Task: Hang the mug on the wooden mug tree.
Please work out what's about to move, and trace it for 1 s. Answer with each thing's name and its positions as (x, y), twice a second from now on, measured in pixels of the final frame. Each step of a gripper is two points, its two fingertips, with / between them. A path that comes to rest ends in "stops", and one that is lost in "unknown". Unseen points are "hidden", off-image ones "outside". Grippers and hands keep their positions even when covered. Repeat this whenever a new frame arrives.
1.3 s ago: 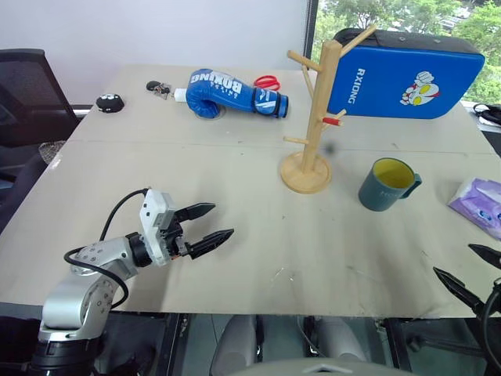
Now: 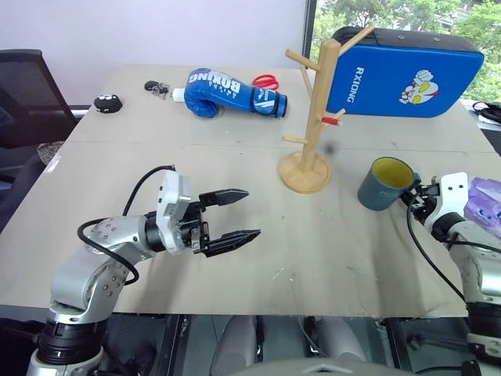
teal mug with yellow interior: (387, 184) (367, 170) (330, 144)
left gripper: (249, 193)/(261, 231) (221, 181)/(235, 217) (201, 190)/(214, 221)
right gripper: (402, 192)/(409, 186) (384, 160)/(391, 154) (346, 128)/(353, 122)

